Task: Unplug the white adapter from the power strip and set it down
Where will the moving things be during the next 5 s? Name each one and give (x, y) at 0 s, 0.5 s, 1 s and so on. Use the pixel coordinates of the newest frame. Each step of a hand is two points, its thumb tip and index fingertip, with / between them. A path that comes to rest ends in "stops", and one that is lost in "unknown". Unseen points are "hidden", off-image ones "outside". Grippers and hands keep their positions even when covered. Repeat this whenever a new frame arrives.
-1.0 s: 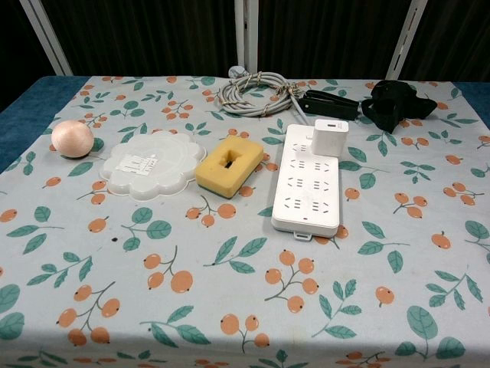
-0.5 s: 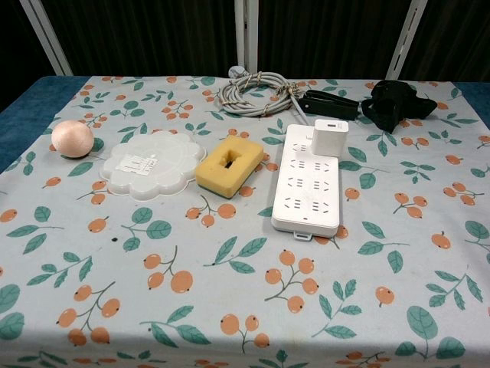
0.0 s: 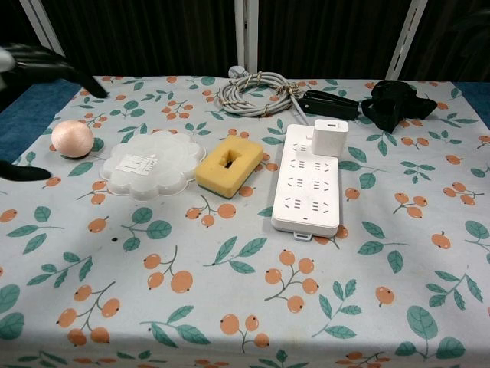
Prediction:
white adapter: (329, 138) (329, 138) (329, 138) (329, 138) (330, 137) (336, 135) (344, 135) (352, 132) (358, 124) (338, 107) (294, 120)
white power strip: (308, 180) (308, 180) (308, 180) (308, 180) (309, 179) (313, 177) (318, 176) (321, 175) stops
left robot hand: (49, 175)/(106, 96) (211, 221)/(284, 162) (246, 240)/(313, 191) (252, 251)/(314, 205) (254, 252)/(313, 206) (254, 251)/(312, 203) (254, 249)/(311, 201) (256, 246)/(311, 199) (254, 239)/(309, 190) (219, 200)/(272, 140) (114, 141)/(152, 71)
right robot hand: outside (385, 120)/(316, 77) (356, 135)/(292, 102) (345, 146)/(294, 122) (344, 147)/(311, 135) (349, 145)/(316, 132) (357, 145)/(325, 130) (365, 141)/(334, 126) (369, 132)/(340, 117) (347, 115)/(320, 98) (308, 122)/(283, 97)

